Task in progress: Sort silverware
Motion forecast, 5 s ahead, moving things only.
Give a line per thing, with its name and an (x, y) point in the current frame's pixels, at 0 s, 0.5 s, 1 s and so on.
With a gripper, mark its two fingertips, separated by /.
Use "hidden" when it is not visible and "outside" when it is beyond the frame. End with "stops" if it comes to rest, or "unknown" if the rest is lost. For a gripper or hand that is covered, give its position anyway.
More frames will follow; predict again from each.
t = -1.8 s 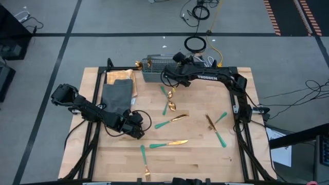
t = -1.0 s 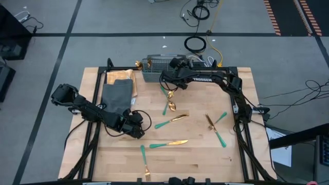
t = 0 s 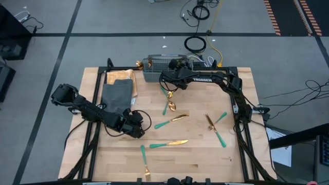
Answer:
gold knife with green handle: (216, 131) (216, 131) (216, 131) (216, 131) (216, 131) (216, 131) (215, 131) (213, 130) (209, 127) (196, 110) (179, 83)
robot's right gripper: (187, 62)/(187, 62) (188, 62)/(184, 60) (191, 55)/(188, 51) (191, 84)/(194, 79) (210, 118)/(213, 114) (213, 135)/(217, 131) (214, 135)/(217, 132) (216, 133)/(216, 133) (210, 131)/(210, 131) (200, 111)/(200, 111) (174, 73)/(174, 73)

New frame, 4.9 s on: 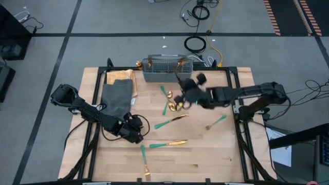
gold knife with green handle: (181, 87) (170, 65) (163, 56) (162, 60) (161, 62) (157, 64) (154, 65) stops
robot's right gripper: (179, 80)/(179, 80) (168, 56)/(168, 56) (161, 56)/(161, 56) (161, 62)/(162, 61) (160, 61)/(163, 59) (188, 79)/(190, 75) (175, 130)/(174, 126) (166, 144)/(163, 138) (164, 146)/(162, 140) (166, 144)/(165, 141) (167, 142)/(167, 141)

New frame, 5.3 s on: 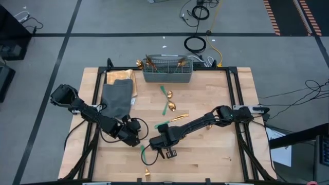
gold knife with green handle: hidden hidden (180, 118) (179, 94) (179, 71) (177, 59) (174, 57) (174, 59) (173, 61) (170, 65) (169, 67)
robot's right gripper: (167, 140)/(167, 140) (174, 130)/(174, 130) (176, 118)/(176, 118) (174, 90)/(174, 90) (179, 65)/(179, 65) (172, 56)/(172, 56) (174, 58)/(174, 58) (173, 61)/(173, 61) (172, 64)/(171, 64) (172, 64)/(168, 61) (169, 63)/(168, 58)

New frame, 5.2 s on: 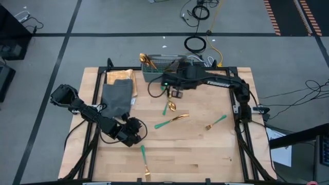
robot's right gripper: (177, 81)/(179, 76) (168, 90)/(169, 86) (165, 89)/(166, 85) (167, 92)/(168, 87) (169, 79)/(171, 75) (166, 88)/(167, 84) (165, 98)/(167, 94) (168, 103)/(170, 99) (168, 105)/(170, 101) (170, 106)/(172, 103) (173, 106)/(173, 105)

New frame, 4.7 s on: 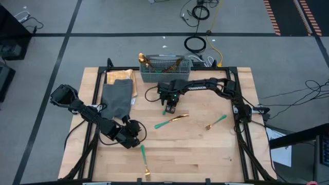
gold spoon with green handle: hidden hidden (166, 70) (161, 56) (160, 59) (158, 61) (156, 64) (155, 66) (154, 67) stops
robot's left gripper: (141, 128)/(141, 130) (141, 128)/(141, 130) (141, 128)/(142, 130) (141, 126)/(142, 128) (141, 126)/(142, 127) (142, 123)/(143, 125) (142, 122)/(143, 124) (142, 122)/(143, 123) (141, 121)/(142, 123) (141, 122)/(142, 123) (142, 125)/(143, 127)
robot's right gripper: (172, 105)/(172, 104) (176, 103)/(176, 103) (170, 67)/(170, 67) (165, 48)/(165, 48) (162, 53)/(162, 53) (157, 58)/(157, 58) (156, 57)/(156, 57) (157, 60)/(153, 59) (158, 52)/(154, 49) (164, 73)/(164, 73) (169, 113)/(169, 113)

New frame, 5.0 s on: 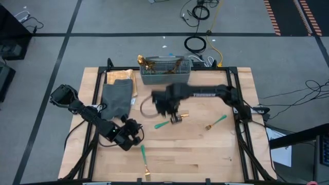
gold fork with green handle: (145, 163) (145, 163) (145, 163) (145, 163) (145, 163) (149, 157) (154, 150) (159, 143) (172, 101) (164, 63) (163, 55)
robot's left gripper: (142, 125)/(143, 127) (141, 146)/(140, 148) (143, 154)/(141, 157) (145, 160)/(139, 163) (149, 161)/(143, 163) (151, 166)/(145, 169) (151, 166)/(150, 166) (164, 143)/(164, 143) (183, 97)/(183, 98) (174, 59)/(174, 59) (174, 51)/(174, 51)
robot's right gripper: (169, 113)/(169, 113) (169, 152)/(169, 152) (181, 163)/(179, 159) (189, 172)/(186, 166) (190, 174)/(187, 167) (189, 172)/(187, 166) (190, 174)/(188, 167) (197, 179)/(196, 172) (197, 179)/(197, 172) (200, 174)/(201, 167) (200, 171)/(202, 165)

